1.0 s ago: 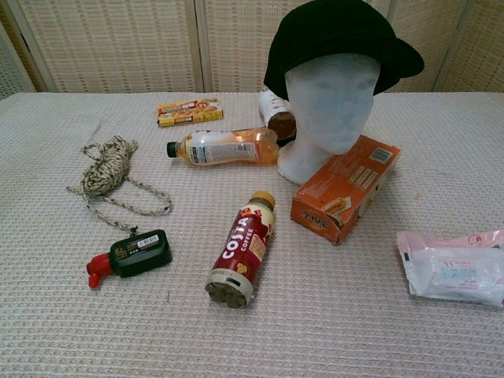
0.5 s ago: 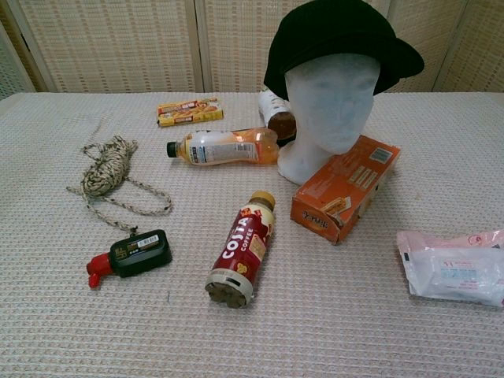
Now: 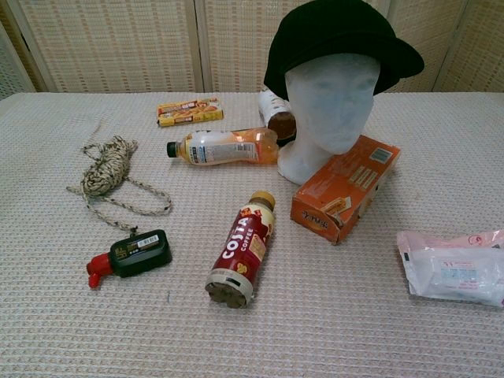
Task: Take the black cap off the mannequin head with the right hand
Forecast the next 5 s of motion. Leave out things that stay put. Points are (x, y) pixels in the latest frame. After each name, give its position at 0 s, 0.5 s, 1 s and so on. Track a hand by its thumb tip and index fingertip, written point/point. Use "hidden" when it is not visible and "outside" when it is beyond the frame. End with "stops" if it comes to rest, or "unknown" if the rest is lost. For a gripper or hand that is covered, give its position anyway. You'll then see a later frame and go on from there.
black baseball cap: (340, 46) (340, 46) (340, 46) (340, 46) (343, 43) (369, 35) (414, 45) (449, 79) (460, 111) (455, 134) (455, 151)
white foam mannequin head: (328, 96) (328, 96) (328, 96) (328, 96) (329, 94) (342, 94) (332, 95) (328, 96) stops
black robot hand: outside outside (451, 83)/(425, 28) (393, 76)/(373, 20) (395, 58)/(387, 30) (428, 12)/(417, 0) outside outside outside outside outside

